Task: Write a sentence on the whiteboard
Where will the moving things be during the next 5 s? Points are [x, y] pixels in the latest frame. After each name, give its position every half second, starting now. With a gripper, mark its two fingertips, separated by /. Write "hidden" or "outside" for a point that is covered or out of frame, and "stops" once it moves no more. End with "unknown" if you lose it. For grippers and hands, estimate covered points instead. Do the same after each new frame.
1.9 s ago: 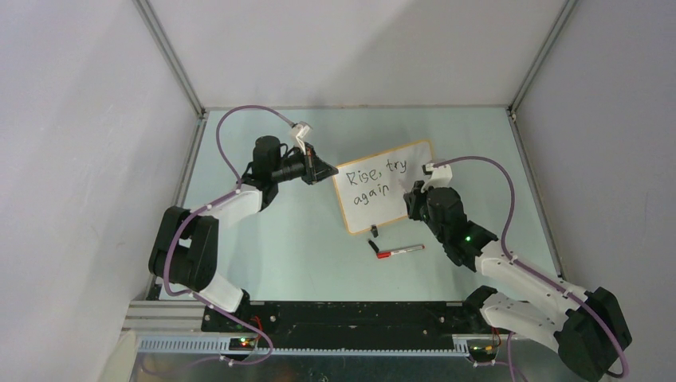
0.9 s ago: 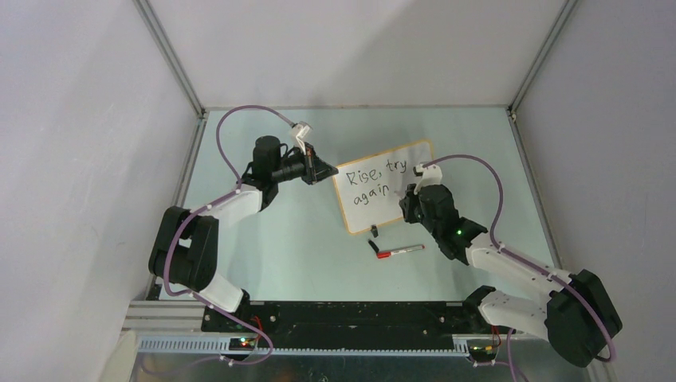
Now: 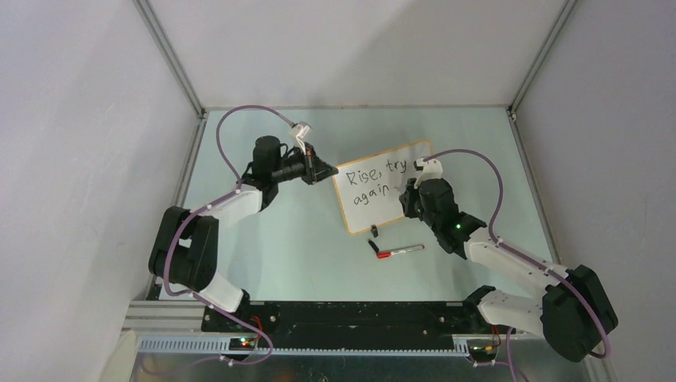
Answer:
black marker with white barrel: [407, 197] [406, 197] [408, 196] [411, 197] [422, 197] [432, 200] [438, 201] stops
robot's left gripper: [337, 170]/[337, 170] [337, 170]/[337, 170] [336, 170]/[337, 171] [297, 162]/[316, 164] [234, 196]/[255, 178] [296, 238]/[317, 223] [346, 250]/[361, 241] [362, 247]/[373, 239] [367, 247]/[378, 240] [369, 246]/[373, 243] [368, 246]/[368, 246]
robot's right gripper: [402, 196]/[404, 196] [401, 195]/[403, 195] [406, 188]/[409, 188] [406, 195]/[408, 195] [419, 193]/[421, 193] [430, 198]/[432, 198] [436, 200]/[439, 200] stops

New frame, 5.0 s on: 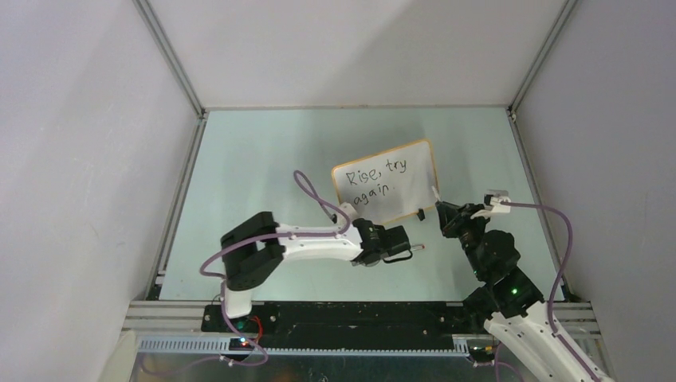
black marker with white barrel: [440, 203] [422, 212] [371, 229] [340, 225] [335, 221] [346, 215] [360, 208] [354, 221] stops
black marker cap: hidden hidden hidden [304, 200] [307, 200] [305, 199] [311, 199] [321, 202] [327, 208] [328, 211] [328, 214]
robot's left gripper: [367, 245]/[367, 245] [343, 217]/[343, 217] [294, 192]/[294, 192] [299, 195]/[299, 195] [303, 196]/[303, 196] [299, 196]/[299, 196] [310, 187]/[310, 187] [321, 202]/[321, 202] [327, 209]/[327, 209] stops
robot's right gripper: [438, 202]/[441, 202] [416, 211]/[418, 210] [362, 226]/[364, 224] [336, 223]/[338, 221] [332, 221]/[334, 219] [353, 193]/[356, 191] [355, 216]/[357, 215] [351, 221]/[353, 219] [352, 214]/[354, 213] stops

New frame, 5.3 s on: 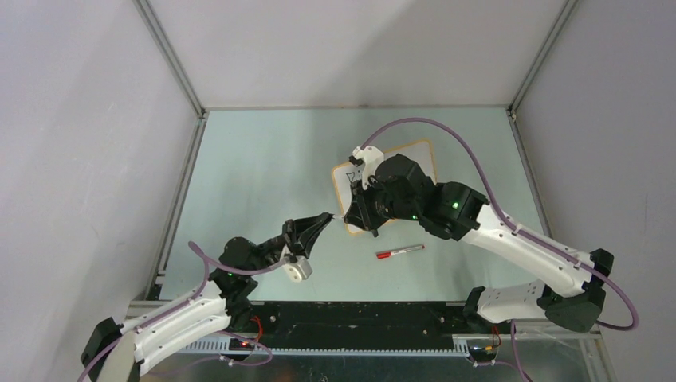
black marker with white barrel: [353, 218] [349, 221] [344, 220] [348, 228] [343, 235] [321, 236] [313, 248] stops
black marker cap: [328, 216] [327, 219] [325, 220] [331, 225] [328, 229] [307, 229] [295, 240] stops
robot's left gripper: [331, 217]/[331, 217] [331, 221]/[331, 221] [328, 222]/[328, 222] [307, 210]/[316, 219] [257, 192]/[276, 188] [236, 206]/[254, 198] [236, 211]/[264, 199] [240, 209]/[270, 198] [219, 203]/[247, 188] [214, 198]/[239, 189] [214, 193]/[243, 184]
robot's right gripper: [346, 217]/[348, 215] [340, 221]/[342, 219] [334, 220]/[336, 219] [349, 217]/[351, 216] [333, 232]/[335, 231] [309, 229]/[319, 223] [313, 224]/[333, 212] [417, 195]/[439, 196] [468, 197]/[490, 207] [458, 193]/[482, 198] [451, 182]/[480, 187]

